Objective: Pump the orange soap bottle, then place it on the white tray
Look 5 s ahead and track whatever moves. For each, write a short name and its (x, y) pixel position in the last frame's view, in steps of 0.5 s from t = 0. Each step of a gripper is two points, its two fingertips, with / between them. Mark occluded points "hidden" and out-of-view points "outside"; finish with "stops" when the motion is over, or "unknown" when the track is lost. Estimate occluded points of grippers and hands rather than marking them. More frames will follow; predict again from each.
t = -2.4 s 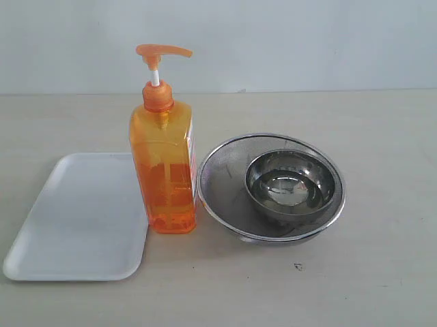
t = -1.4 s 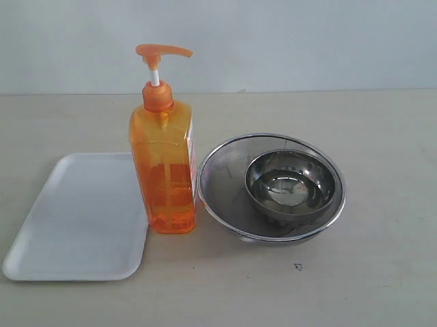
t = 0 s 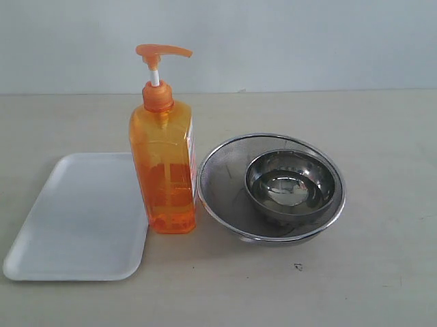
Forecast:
robot's left gripper: outside (17, 68)/(21, 68) (109, 188)/(112, 189) (145, 226)/(149, 227) (188, 225)/(192, 226) (167, 212)/(221, 230) (155, 192)/(231, 209) (142, 166)/(216, 175) (127, 162)/(201, 177) (123, 151)/(195, 162) (128, 134)/(198, 145)

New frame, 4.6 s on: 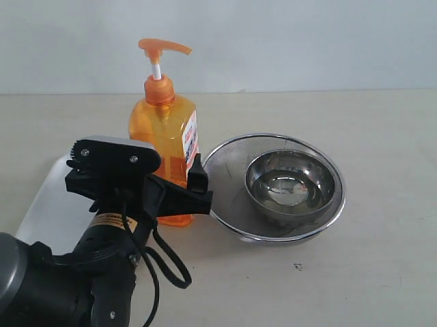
orange soap pump bottle: (165, 148) (165, 148) (165, 148) (165, 148) (165, 147) (166, 146) (166, 145) (168, 140) (175, 116) (200, 64) (230, 48)
steel mesh strainer: (271, 188) (271, 188) (271, 188) (271, 188) (271, 188) (271, 188) (271, 188) (271, 188) (277, 188) (301, 187) (293, 193)
small steel bowl: (290, 186) (290, 186) (290, 186) (290, 186) (290, 186) (290, 186) (290, 186) (290, 186) (296, 187) (318, 191) (307, 192)
robot's left gripper: (124, 147)/(196, 159) (127, 131)/(196, 142) (140, 121)/(209, 135) (139, 111)/(208, 122) (139, 114)/(205, 122) (143, 138)/(205, 146) (147, 130)/(208, 137) (154, 129)/(196, 134) (154, 104)/(199, 110) (183, 47)/(231, 49) (216, 12)/(266, 13)

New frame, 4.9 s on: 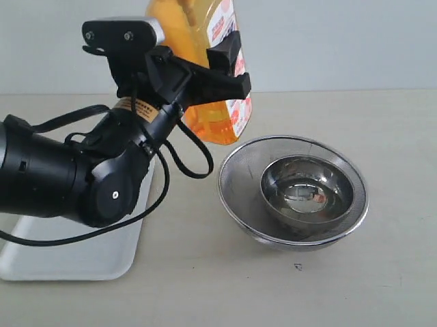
orange soap pump bottle: (202, 49) (344, 45) (394, 91) (403, 99) (409, 93) (417, 85) (414, 105) (411, 125) (408, 133) (395, 133) (386, 138)
steel mesh strainer: (293, 193) (293, 193) (302, 192) (303, 194) (299, 194) (293, 195) (293, 195) (294, 195) (288, 195) (276, 197) (268, 198)
small steel bowl: (307, 192) (307, 192) (317, 194) (319, 195) (314, 195) (309, 194) (307, 194) (305, 193) (300, 193) (291, 194) (284, 194)
robot's left gripper: (185, 37)/(234, 39) outside/(400, 2) (392, 72)/outside (390, 82)/outside (397, 71)/outside (411, 66)/outside (422, 92)/outside (410, 105)/outside (394, 113)/outside (382, 116)/(435, 129) (365, 119)/(418, 128)

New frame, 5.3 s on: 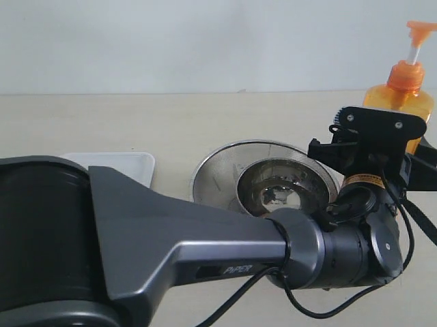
orange soap pump bottle: (386, 143) (381, 148) (381, 153) stops
robot's left gripper: (367, 126)/(421, 136) (359, 122)/(423, 135) (361, 103)/(432, 116) (368, 104)/outside (365, 110)/outside (353, 142)/(410, 158) (205, 165)/(258, 178) (120, 168)/(169, 183) (111, 180)/(158, 197) (114, 180)/(161, 197) (62, 131)/(104, 137)

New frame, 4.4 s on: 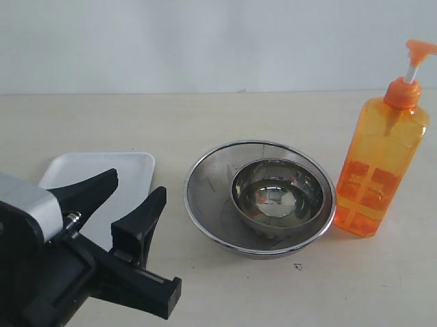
robot's left gripper: (117, 178)/(163, 196) (64, 145)/(107, 151) (39, 100)/(82, 103) (41, 110)/(82, 112) (64, 137)/(102, 142) stops
robot's right gripper: outside outside outside outside outside outside outside (408, 164)/(431, 158) (356, 174)/(435, 158) (341, 177)/(415, 174) (337, 161)/(409, 167)

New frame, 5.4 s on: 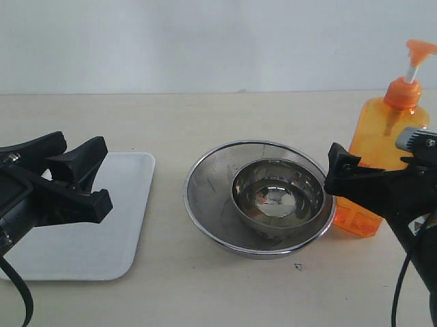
orange soap pump bottle: (381, 155) (381, 155) (385, 157) (384, 161) (383, 164) (382, 164) (382, 164) (381, 163) (378, 161) (371, 159) (361, 158)
robot's right gripper: (331, 147)/(402, 158) (342, 142)/(406, 156) (351, 154)/(402, 157) (353, 176)/(402, 175) (339, 192)/(411, 193) (330, 172)/(404, 172) (330, 156)/(402, 156) (339, 149)/(387, 148) (341, 149)/(389, 147) (342, 152)/(390, 139) (326, 159)/(371, 136)

